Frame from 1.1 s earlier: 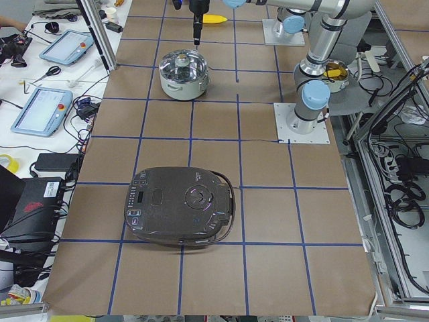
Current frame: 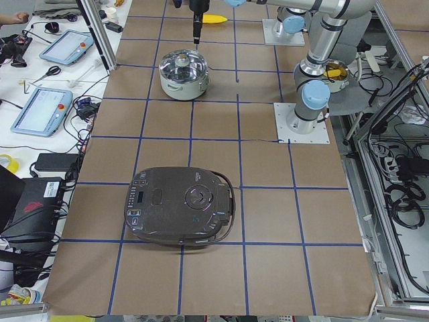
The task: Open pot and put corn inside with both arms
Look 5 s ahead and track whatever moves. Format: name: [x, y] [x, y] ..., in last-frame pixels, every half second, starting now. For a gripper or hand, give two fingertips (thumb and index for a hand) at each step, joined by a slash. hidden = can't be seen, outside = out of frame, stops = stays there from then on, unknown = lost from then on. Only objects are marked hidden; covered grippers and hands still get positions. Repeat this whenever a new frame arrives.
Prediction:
glass pot lid: [183, 64] [183, 64] [183, 64] [183, 64] [183, 64] [183, 64] [183, 64] [182, 62] [181, 61] [176, 64] [175, 104]
human hand: [26, 21]/[29, 17] [24, 26]/[27, 23] [21, 31]/[25, 29] [19, 35]/[23, 35] [15, 39]/[20, 38] [12, 42]/[17, 41] stops
robot's left gripper: [196, 45]/[197, 32] [196, 45]/[197, 32] [196, 45]/[197, 32] [193, 46]/[194, 33] [184, 50]/[185, 37] [181, 60]/[182, 48] [181, 65]/[182, 54] [181, 66]/[182, 58] [180, 60]/[180, 54] [175, 63]/[175, 56] [171, 107]/[171, 98]
robot's right gripper: outside outside outside outside outside outside [205, 7]/outside [210, 22]/[211, 14] [211, 23]/[211, 15] [211, 24]/[212, 16] [211, 25]/[211, 20]

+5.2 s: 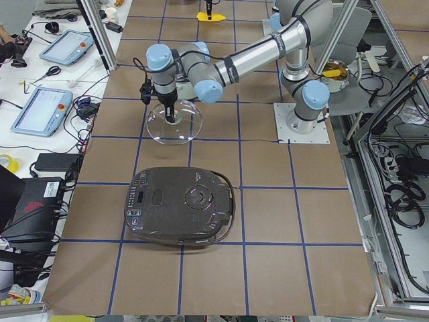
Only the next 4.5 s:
glass pot lid: [174, 121] [177, 138] [179, 139] stops
yellow corn cob: [211, 17] [200, 7] [187, 20] [174, 35] [179, 51] [183, 64] [183, 71] [183, 76] stops
robot's left gripper: [172, 122]/[173, 113] [176, 139]/[176, 131] [178, 139]/[178, 131] [180, 139]/[180, 131] [179, 142]/[179, 127] [174, 134]/[174, 118] [176, 113]/[176, 98] [180, 75]/[180, 60] [186, 47]/[187, 34] [189, 42]/[191, 29]
robot's right gripper: [210, 23]/[210, 19] [199, 13]/[200, 9] [185, 17]/[186, 13] [173, 40]/[175, 37] [177, 60]/[177, 57] [183, 68]/[183, 62] [183, 63]/[182, 52] [177, 31]/[180, 21] [192, 7]/outside outside

